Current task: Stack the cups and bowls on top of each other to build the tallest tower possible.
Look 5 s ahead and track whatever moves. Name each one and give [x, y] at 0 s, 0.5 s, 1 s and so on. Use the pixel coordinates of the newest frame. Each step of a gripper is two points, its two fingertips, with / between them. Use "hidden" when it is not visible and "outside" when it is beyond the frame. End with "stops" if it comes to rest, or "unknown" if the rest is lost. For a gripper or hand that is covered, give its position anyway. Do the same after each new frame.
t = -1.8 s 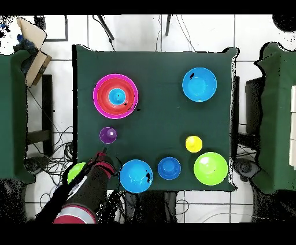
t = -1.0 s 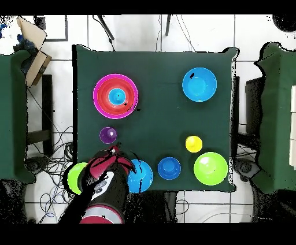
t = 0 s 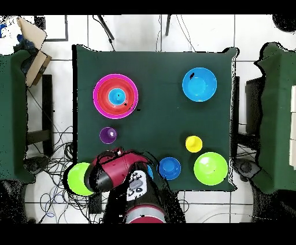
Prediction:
gripper: [110, 152]/[118, 149] [102, 159]/[111, 155] [96, 161]/[104, 157] [93, 167]/[101, 163] [95, 175]/[103, 171] [98, 180]/[106, 175] [100, 179]/[107, 175] [102, 178]/[110, 174] [102, 177]/[110, 173] [100, 174]/[108, 170] [98, 171]/[105, 168]

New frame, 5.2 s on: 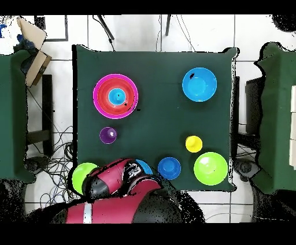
green bowl: [89, 179] [88, 179] [88, 171] [91, 153] [89, 150] [85, 150] [94, 135] [111, 122] [117, 109] [117, 108] [118, 111]
small light blue cup: [117, 97] [117, 97] [117, 97] [117, 97] [117, 97] [117, 97] [117, 97] [117, 97] [120, 87] [126, 89] [124, 93]
gripper: [100, 169]/[100, 169] [99, 168]/[99, 168] [99, 161]/[99, 161] [105, 144]/[105, 144] [105, 142]/[105, 142] [101, 141]/[101, 141] [109, 129]/[109, 129] [127, 116]/[127, 116] [134, 108]/[134, 108] [132, 105]/[132, 105] [134, 106]/[134, 106]

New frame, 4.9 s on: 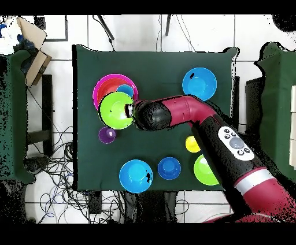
green bowl: [118, 110] [118, 116] [115, 117] [113, 115] [118, 106] [123, 100] [125, 98] [126, 99] [125, 98] [123, 97] [123, 97]
gripper: [134, 105]/[134, 105] [134, 109]/[134, 109] [129, 109]/[129, 109] [128, 108]/[128, 108] [135, 99]/[135, 99] [139, 95]/[139, 95] [140, 92]/[140, 92] [141, 94]/[141, 94] [139, 92]/[139, 92] stops

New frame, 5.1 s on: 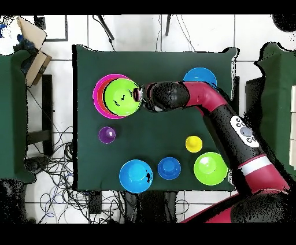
green bowl: [123, 97] [123, 97] [123, 92] stops
gripper: [138, 91]/[138, 91] [138, 91]/[138, 91] [138, 89]/[138, 89] [137, 87]/[137, 87] [137, 87]/[137, 87] [133, 88]/[141, 87] [135, 88]/[144, 87] [137, 90]/[146, 89] [145, 98]/[154, 96] [164, 111]/[172, 109] [177, 121]/[185, 117]

